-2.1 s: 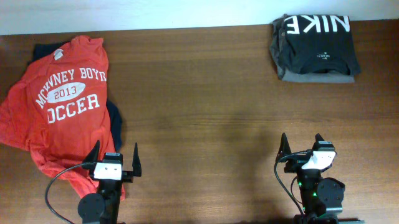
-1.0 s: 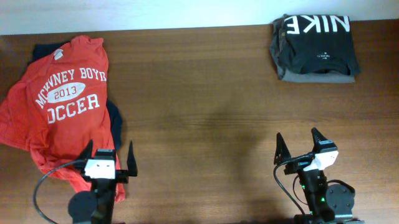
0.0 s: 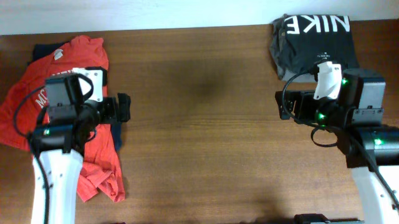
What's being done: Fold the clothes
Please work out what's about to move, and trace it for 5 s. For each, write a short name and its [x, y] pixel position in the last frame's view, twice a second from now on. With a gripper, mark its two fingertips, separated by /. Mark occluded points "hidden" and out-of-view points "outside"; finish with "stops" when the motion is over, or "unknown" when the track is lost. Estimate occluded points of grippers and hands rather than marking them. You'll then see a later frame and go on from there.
robot's left gripper: [95, 101]/[128, 100] [85, 110]/[105, 105] [88, 113]/[97, 111] [98, 113]/[104, 111] [105, 114]/[111, 113] [102, 110]/[106, 109] [106, 112]/[106, 112] [91, 99]/[101, 97] [102, 114]/[111, 113] [104, 114]/[104, 114] [96, 101]/[96, 101]
robot's right gripper: [277, 95]/[309, 94] [273, 102]/[305, 101] [270, 103]/[295, 102] stops

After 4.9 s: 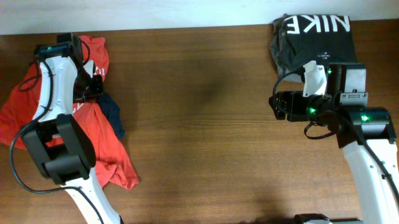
red soccer T-shirt: [68, 113] [68, 114] [68, 115] [68, 116] [68, 116] [68, 115] [87, 109] [118, 101] [150, 92] [162, 88] [162, 88]
robot's left gripper: [96, 101]/[96, 101] [96, 101]/[96, 101] [105, 128]/[111, 126] [76, 157]/[85, 149] [63, 185]/[70, 174] [67, 179]/[67, 179] [122, 85]/[122, 85] [210, 67]/[210, 67] [254, 76]/[254, 76] [165, 94]/[194, 93] [86, 116]/[114, 104]
robot's right gripper: [270, 101]/[296, 100] [270, 102]/[296, 101] [270, 103]/[296, 102] [269, 102]/[294, 101] [268, 103]/[293, 102] [268, 103]/[293, 102] [268, 102]/[293, 101] [284, 87]/[310, 90] [310, 83]/[336, 90] [306, 87]/[332, 94] [277, 94]/[301, 97]

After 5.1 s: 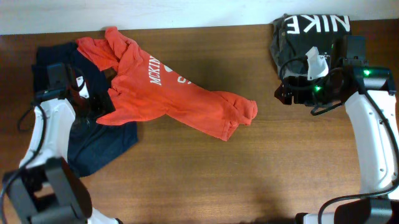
red soccer T-shirt: [162, 88] [162, 88] [162, 88] [162, 88] [162, 88] [163, 88] [164, 91] [175, 94] [185, 97] [194, 106] [199, 137]
robot's left gripper: [85, 120]/[113, 108] [101, 118]/[115, 112] [104, 111]/[113, 107] [97, 118]/[110, 113] [111, 117]/[111, 117] [95, 78]/[95, 78] [91, 79]/[91, 79] [93, 84]/[93, 84] [92, 82]/[92, 82] [63, 72]/[63, 72] [27, 105]/[27, 105]
robot's right gripper: [276, 95]/[300, 97] [276, 98]/[300, 101] [276, 98]/[300, 100] [276, 98]/[300, 100] [276, 98]/[299, 100] [278, 103]/[301, 105] [288, 106]/[318, 110] [247, 119]/[268, 122] [244, 125]/[245, 125] [313, 93]/[313, 93] [357, 111]/[357, 111]

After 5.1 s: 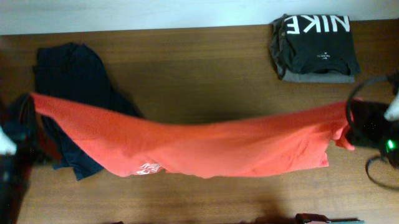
red soccer T-shirt: [199, 143] [203, 107] [209, 112] [211, 114] [221, 121] [224, 126] stops
robot's left gripper: [31, 94]/[31, 94] [86, 26]/[86, 26] [128, 37]/[128, 37] [125, 48]/[125, 48] [121, 73]/[121, 73] [122, 99]/[133, 98] [104, 101]/[123, 100] [147, 151]/[159, 150] [149, 166]/[161, 164] [150, 132]/[150, 132] [134, 122]/[159, 122]
robot's right gripper: [352, 102]/[352, 102] [282, 45]/[282, 45] [259, 48]/[259, 48] [275, 58]/[276, 58] [296, 72]/[296, 72] [302, 79]/[306, 80] [330, 81]/[341, 83] [310, 123]/[320, 126] [305, 126]/[317, 129] [305, 123]/[318, 126] [305, 122]/[318, 126]

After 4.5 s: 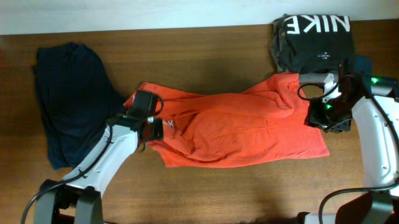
red soccer T-shirt: [227, 124] [227, 124] [227, 124] [229, 122] [232, 120] [228, 119] [228, 118] [228, 118] [224, 123] [220, 126] [217, 128]
robot's left gripper: [150, 132]/[150, 132] [134, 122]/[159, 122] [146, 146]/[160, 145] [149, 149]/[162, 146] [150, 143]/[150, 143] [126, 125]/[126, 125] [127, 122]/[127, 122] [127, 122]/[127, 122] [128, 132]/[128, 132] [127, 145]/[127, 145] [138, 107]/[138, 107]
robot's right gripper: [305, 123]/[318, 126] [305, 122]/[318, 126] [305, 122]/[319, 125] [305, 122]/[319, 125] [304, 125]/[318, 129] [295, 139]/[309, 145] [292, 158]/[305, 165] [296, 159]/[297, 160] [315, 150]/[315, 150] [343, 151]/[343, 151] [323, 126]/[323, 127]

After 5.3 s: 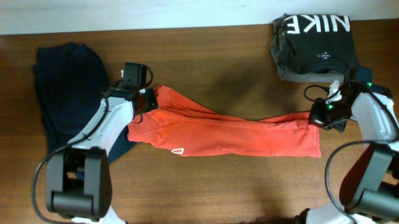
red soccer T-shirt: [215, 130] [215, 130] [215, 130] [215, 129] [236, 128] [220, 127] [214, 127] [213, 128] [212, 127] [206, 124] [194, 119]
robot's left gripper: [145, 103]/[145, 103] [121, 98]/[149, 91] [102, 90]/[132, 82] [102, 89]/[132, 82] [102, 91]/[132, 84] [102, 92]/[132, 84] [103, 92]/[133, 85] [139, 109]/[163, 107] [172, 117]/[184, 116] [164, 111]/[166, 111] [157, 103]/[158, 103]
robot's right gripper: [310, 122]/[310, 122] [303, 122]/[326, 136] [299, 130]/[320, 141] [309, 133]/[309, 133] [322, 116]/[322, 116] [257, 110]/[258, 110] [226, 120]/[241, 120] [240, 98]/[263, 96] [262, 94]/[284, 95] [264, 104]/[272, 104] [244, 130]/[244, 130]

